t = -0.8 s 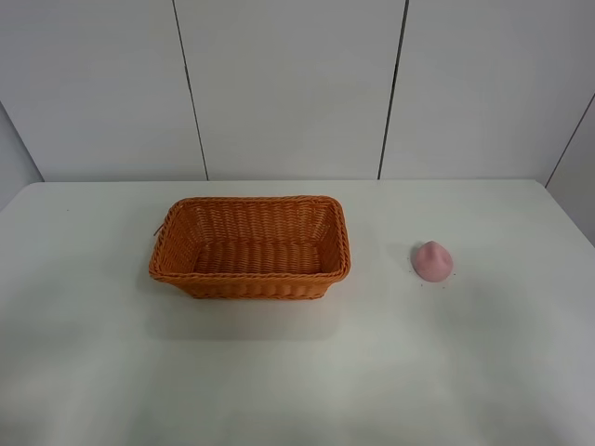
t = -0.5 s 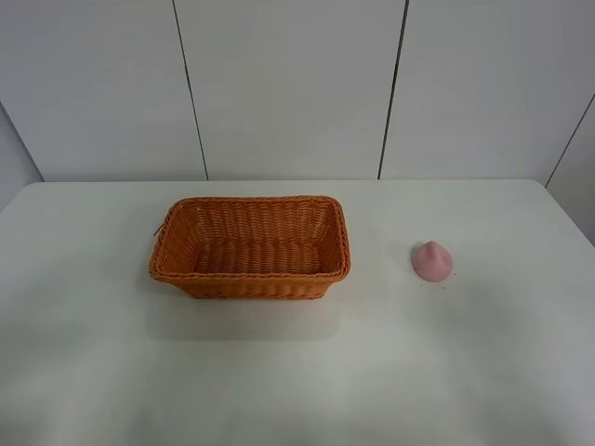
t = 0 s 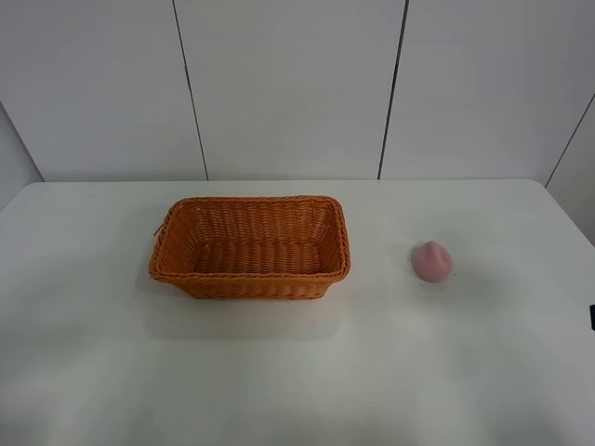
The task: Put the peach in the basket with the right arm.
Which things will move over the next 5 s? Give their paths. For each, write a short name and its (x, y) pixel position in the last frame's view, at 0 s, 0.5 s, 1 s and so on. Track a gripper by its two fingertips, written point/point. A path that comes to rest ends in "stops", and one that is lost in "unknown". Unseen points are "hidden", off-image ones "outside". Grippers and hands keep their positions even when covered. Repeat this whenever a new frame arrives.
pink peach: (432, 261) (432, 261) (432, 261) (432, 261) (434, 263) (448, 202) (444, 170) (344, 178) (278, 220) (263, 249) (259, 253)
black robot gripper: outside outside (425, 237)/(478, 231) (416, 254)/(467, 247) (416, 274)/(457, 269) (440, 210)/(455, 211) (439, 175)/(442, 180) (339, 182)/(344, 186) (270, 225)/(274, 230) (245, 243)/(284, 228) (236, 172)/(288, 149)

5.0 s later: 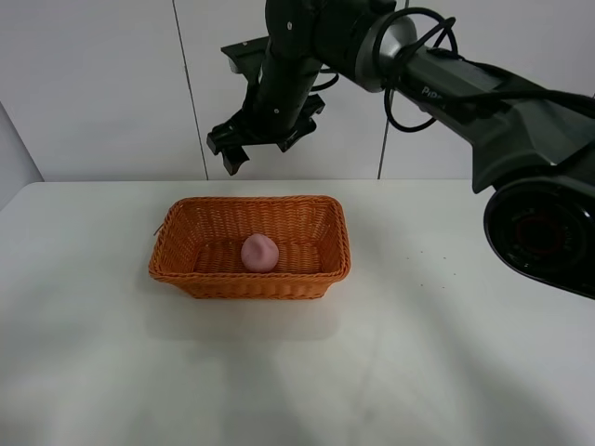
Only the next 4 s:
black robot gripper: (232, 174)/(284, 151) (292, 149)/(342, 132) (383, 133)/(435, 124) (462, 130)/(518, 127) (482, 154)/(546, 151) outside outside outside outside

